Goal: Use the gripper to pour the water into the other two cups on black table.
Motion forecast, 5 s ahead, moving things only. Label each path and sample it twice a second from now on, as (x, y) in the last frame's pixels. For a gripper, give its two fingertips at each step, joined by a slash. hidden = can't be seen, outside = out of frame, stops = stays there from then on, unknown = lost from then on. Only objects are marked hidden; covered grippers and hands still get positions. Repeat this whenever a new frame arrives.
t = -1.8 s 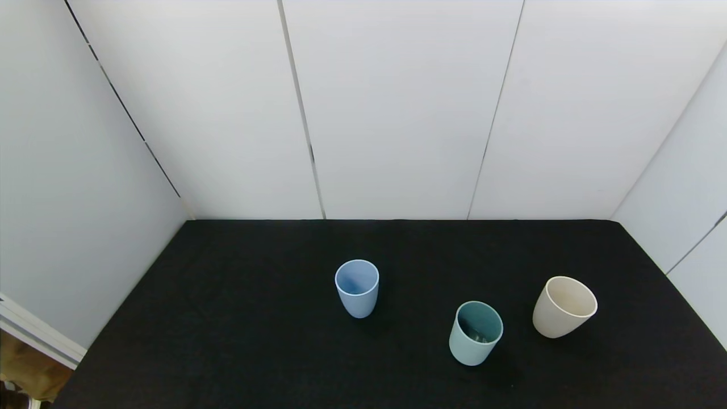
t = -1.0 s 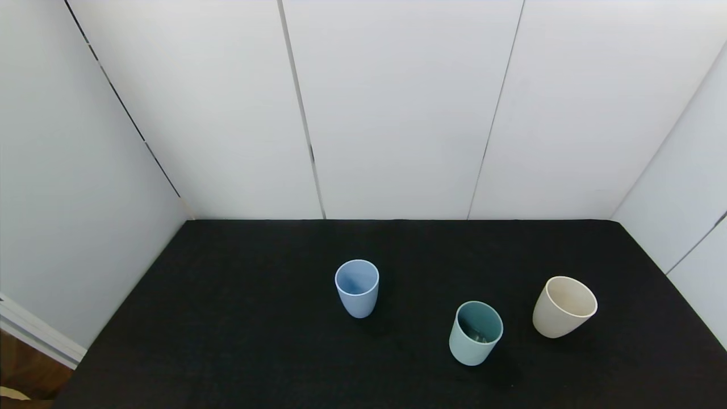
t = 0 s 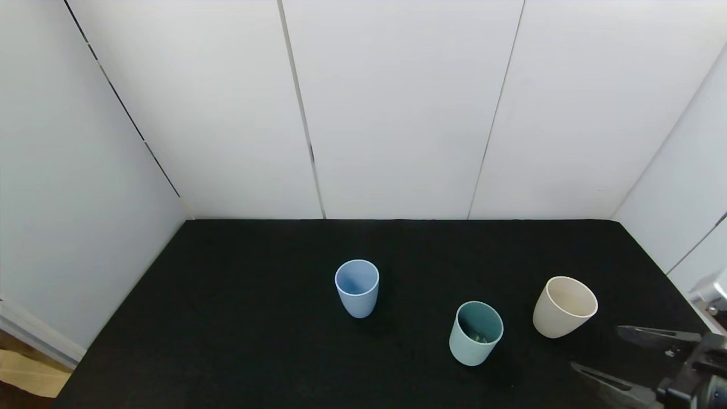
teal cup: (475, 333) (475, 333) (475, 333) (475, 333) (475, 333) (475, 333) (475, 333) (476, 332) (478, 326) (490, 307) (524, 272)
robot's right gripper: (577, 369)/(618, 331) (521, 384)/(563, 348) (486, 380)/(528, 346) (472, 363)/(513, 335) (462, 356)/(502, 330) (454, 346)/(494, 322) (452, 342)/(491, 319) (452, 337)/(488, 317) (456, 335)/(484, 319) (462, 319)/(491, 304) (499, 277)/(531, 262)

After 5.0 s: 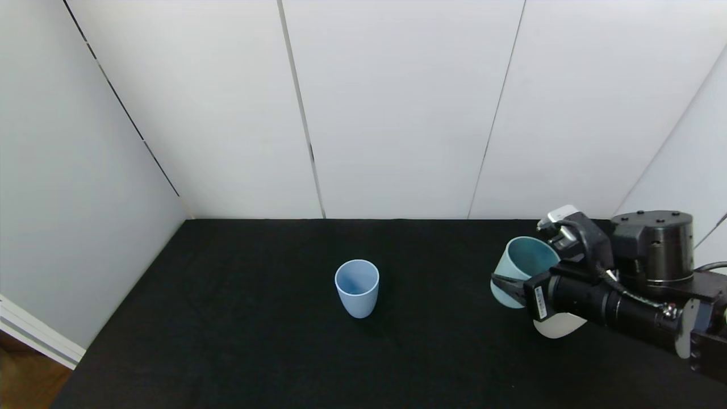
teal cup: (524, 272) (567, 261) (610, 250) (638, 245) (638, 252) (637, 258) (628, 263) (622, 268) (619, 271) stops
robot's right gripper: (499, 277)/(531, 262) (566, 240)/(602, 223) (613, 248)/(650, 224) (625, 265)/(656, 234) (634, 273)/(657, 238) (626, 277)/(643, 240) (621, 281)/(631, 242) (622, 285)/(627, 246) (621, 286)/(621, 246) stops

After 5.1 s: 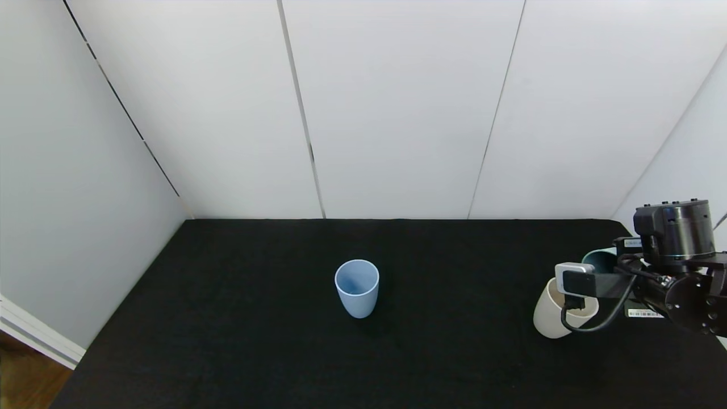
teal cup: (616, 272) (620, 258) (615, 229) (547, 219) (480, 209) (420, 211) (392, 220) (391, 224) (394, 220) (394, 211) (393, 211)
robot's right gripper: (619, 285)/(618, 246) (613, 277)/(626, 239) (600, 249)/(631, 216) (538, 233)/(567, 200) (470, 224)/(492, 189) (415, 221)/(429, 185) (404, 232)/(406, 195) (400, 240)/(395, 204) (397, 234)/(388, 199) (396, 221)/(385, 188) (393, 220)/(381, 189)

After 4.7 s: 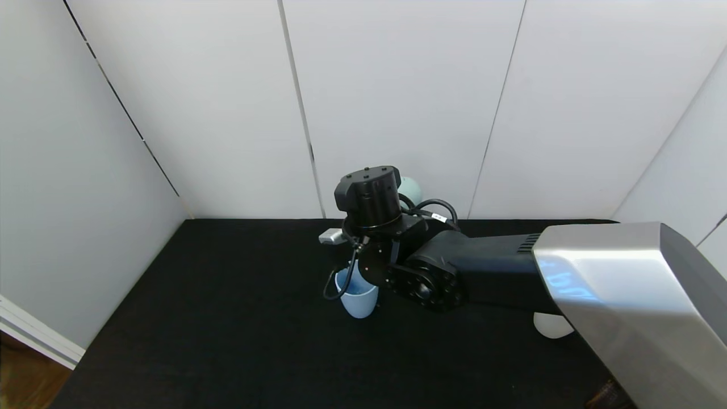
teal cup: (394, 208) (393, 213) (391, 218) (401, 219) (460, 207) (495, 227) (496, 267) (480, 303) (475, 325) (472, 337) (472, 341)
robot's right gripper: (395, 219)/(382, 187) (393, 220)/(382, 188) (392, 217)/(386, 182) (401, 237)/(417, 202) (439, 221)/(470, 197) (468, 231)/(504, 216) (472, 270)/(510, 261) (457, 306)/(493, 295) (452, 332)/(488, 320) (448, 345)/(481, 333) (449, 346)/(483, 334)

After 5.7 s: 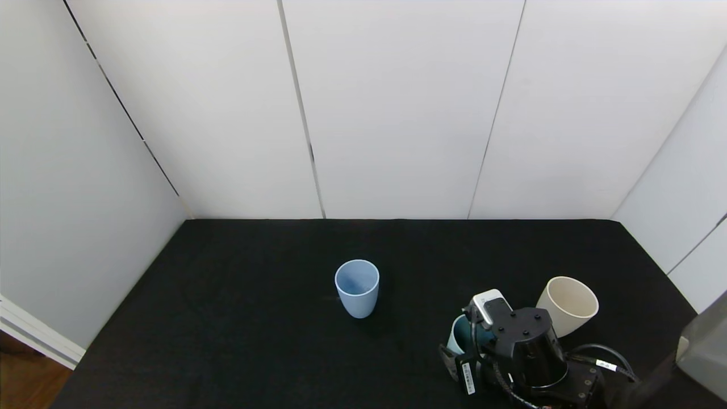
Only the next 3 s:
robot's right gripper: (444, 348)/(483, 334) (443, 341)/(489, 325) (463, 306)/(515, 290) (522, 281)/(584, 266) (631, 297)/(702, 282) outside outside

